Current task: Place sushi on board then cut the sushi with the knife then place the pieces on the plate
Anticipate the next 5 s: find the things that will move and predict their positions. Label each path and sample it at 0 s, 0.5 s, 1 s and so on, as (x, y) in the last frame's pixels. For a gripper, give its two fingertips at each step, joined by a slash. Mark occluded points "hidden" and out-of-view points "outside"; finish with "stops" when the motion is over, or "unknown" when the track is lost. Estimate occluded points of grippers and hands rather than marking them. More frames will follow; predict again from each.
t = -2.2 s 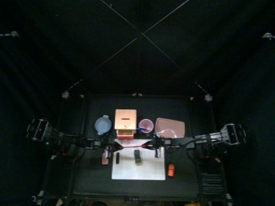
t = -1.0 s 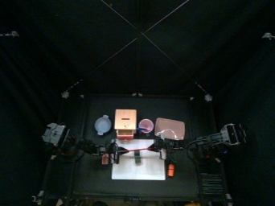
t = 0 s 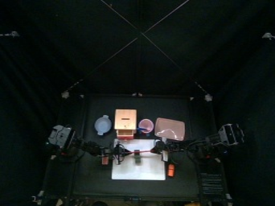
red plastic knife: (141, 152) (141, 152) (141, 152) (142, 153) (142, 154) (142, 155) (142, 156) (142, 156) (142, 157) (142, 159) (143, 160)
left gripper: (131, 153)/(131, 152) (131, 153)/(131, 151) (131, 153)/(131, 152) (132, 154)/(132, 153) (132, 155)/(132, 154) (133, 156)/(133, 155) (132, 157)/(132, 155) (133, 157)/(133, 156) (133, 159)/(133, 158) (134, 161)/(134, 159) (133, 161)/(133, 160)
right gripper: (150, 151)/(150, 152) (150, 151)/(150, 152) (150, 151)/(150, 153) (150, 152)/(150, 154) (150, 152)/(150, 154) (150, 153)/(150, 155) (150, 154)/(150, 156) (151, 154)/(151, 156) (152, 155)/(152, 157) (152, 158)/(152, 159) (151, 158)/(151, 160)

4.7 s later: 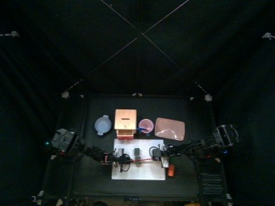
red plastic knife: (143, 160) (143, 160) (142, 152) stops
left gripper: (134, 161)/(134, 160) (133, 162)/(133, 160) (133, 154)/(133, 152) (133, 151)/(133, 150) stops
right gripper: (152, 158)/(152, 160) (151, 158)/(151, 160) (151, 150)/(151, 152) (150, 148)/(150, 150) stops

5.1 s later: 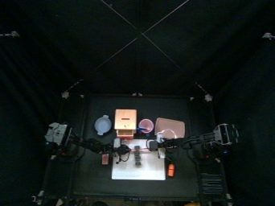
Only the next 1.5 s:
red plastic knife: (142, 149) (144, 149) (151, 152) (156, 156)
left gripper: (131, 151)/(131, 149) (133, 150)/(133, 146) (135, 149)/(134, 140) (135, 148)/(134, 138)
right gripper: (148, 148)/(148, 150) (152, 148)/(152, 150) (159, 151)/(159, 153) (165, 155)/(164, 157)

